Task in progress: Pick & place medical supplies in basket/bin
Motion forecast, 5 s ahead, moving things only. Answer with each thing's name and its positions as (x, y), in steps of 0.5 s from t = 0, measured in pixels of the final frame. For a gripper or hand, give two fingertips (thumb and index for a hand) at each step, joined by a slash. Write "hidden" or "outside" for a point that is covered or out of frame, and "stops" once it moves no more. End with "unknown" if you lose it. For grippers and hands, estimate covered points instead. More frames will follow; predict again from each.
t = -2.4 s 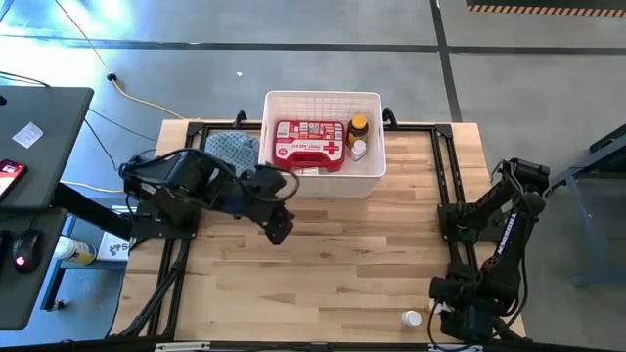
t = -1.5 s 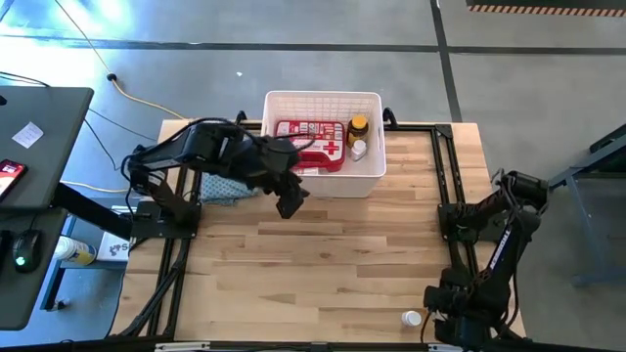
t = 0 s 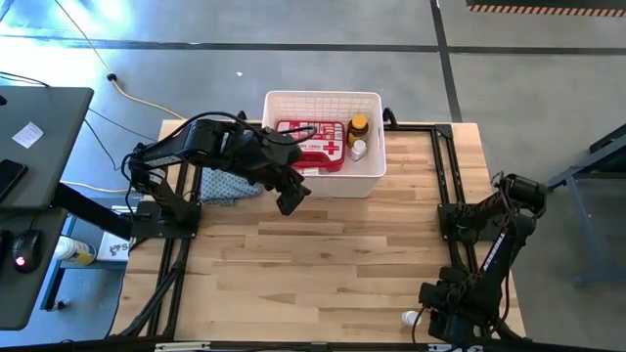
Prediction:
orange pill bottle with white cap: hidden hidden (398, 243) (343, 163) hidden hidden hidden hidden hidden hidden (355, 166)
robot's left gripper: (303, 179)/(311, 193) (303, 180)/(310, 194) (296, 159)/(304, 173) (273, 125)/(282, 137) (266, 128)/(275, 142) (254, 123)/(263, 138) (247, 102)/(260, 116) (245, 88)/(257, 100) stops
robot's right gripper: (433, 313)/(435, 300) (438, 299)/(441, 286) (398, 249)/(401, 238) (346, 168)/(352, 156) (342, 142)/(350, 132) (349, 152)/(357, 143) (348, 159)/(355, 150) (347, 164)/(355, 156) (348, 166)/(356, 158) (348, 163)/(357, 153) (346, 149)/(356, 139)

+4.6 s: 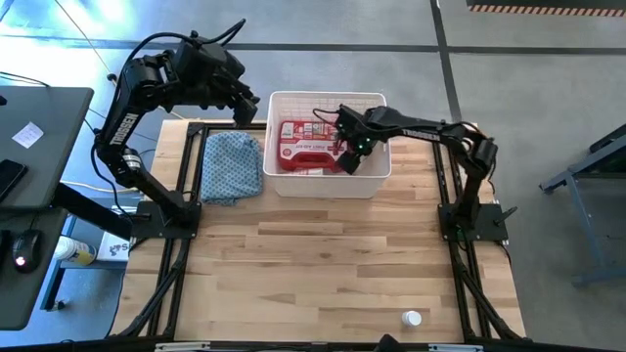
robot's left gripper: (248, 88)/(260, 99) (251, 93)/(262, 103) (263, 112)/(272, 124) (284, 133)/(294, 146) (312, 177)/(322, 190) (317, 229)/(327, 243) (320, 237)/(331, 250) (320, 240)/(330, 255) (318, 243)/(328, 257) stops
robot's right gripper: (349, 161)/(358, 150) (343, 145)/(354, 135) (350, 149)/(361, 139) (363, 211)/(370, 197) (393, 272)/(397, 254) (409, 310)/(408, 290) (414, 322)/(409, 303) (411, 326)/(407, 306) (414, 332)/(408, 312) stops

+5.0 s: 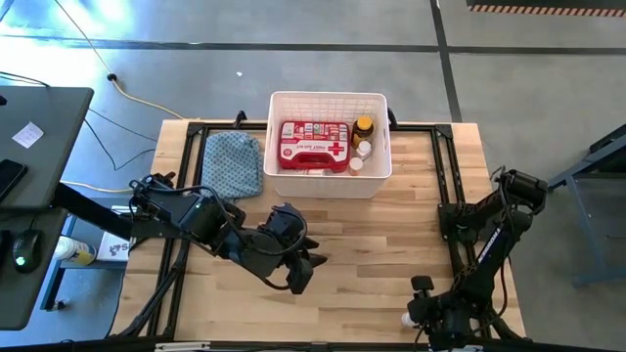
white pill bottle: (411, 319) (400, 306) (388, 292) (356, 208) (347, 143) hidden hidden hidden hidden hidden hidden
robot's left gripper: (318, 245)/(328, 260) (318, 245)/(328, 259) (319, 240)/(328, 256) (310, 174)/(321, 188) (299, 118)/(307, 132) (280, 90)/(287, 102) (277, 86)/(283, 98) stops
robot's right gripper: (414, 328)/(410, 315) (411, 326)/(408, 314) (388, 301)/(387, 290) (355, 223)/(358, 211) (346, 138)/(352, 130) (343, 140)/(351, 135) (353, 154)/(361, 149) (352, 161)/(360, 156) (345, 150)/(353, 145) (344, 164)/(352, 158) (340, 169)/(347, 163)

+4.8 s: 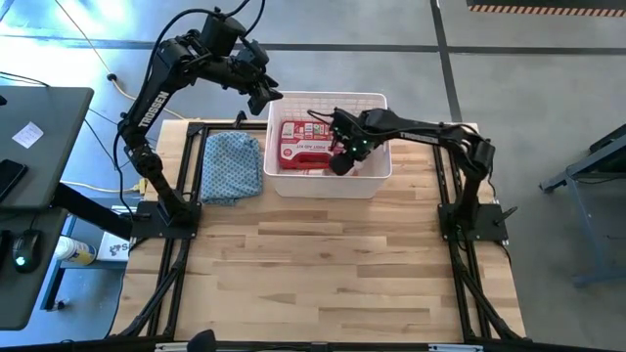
robot's left gripper: (277, 85)/(283, 97) (276, 86)/(282, 98) (276, 86)/(282, 98) (276, 86)/(282, 98) (276, 85)/(282, 97) (275, 83)/(281, 95) (274, 84)/(280, 96) (272, 89)/(278, 101) (275, 83)/(281, 96) (281, 80)/(288, 90) (309, 87)/(314, 97)
robot's right gripper: (342, 166)/(349, 161) (339, 167)/(346, 161) (338, 168)/(345, 162) (338, 170)/(345, 164) (335, 171)/(346, 164) (334, 164)/(346, 156) (332, 159)/(344, 152) (326, 157)/(337, 150) (332, 141)/(342, 133) (367, 138)/(372, 130) (396, 159)/(396, 159)

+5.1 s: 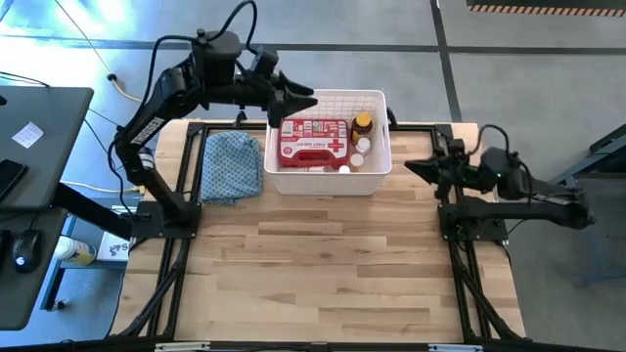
robot's left gripper: (312, 91)/(317, 101) (321, 106)/(327, 112) (326, 104)/(331, 110) (327, 103)/(332, 109) (324, 107)/(330, 115) (318, 104)/(324, 112) (314, 108)/(319, 118) (256, 127)/(257, 131) (222, 145)/(222, 147) (223, 168)/(223, 169) (232, 179)/(232, 180)
robot's right gripper: (402, 162)/(402, 162) (410, 174)/(410, 174) (401, 192)/(401, 192) (400, 192)/(400, 192) (396, 193)/(396, 193) (394, 193)/(394, 193) (393, 200)/(393, 200) stops

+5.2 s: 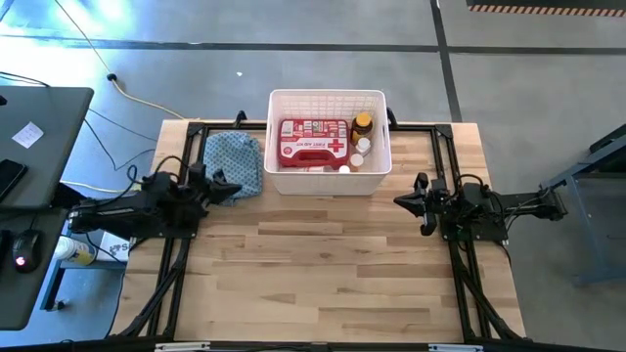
human hand: outside outside outside outside outside outside outside (7, 267)/(18, 258) (14, 239)/(32, 232) stops

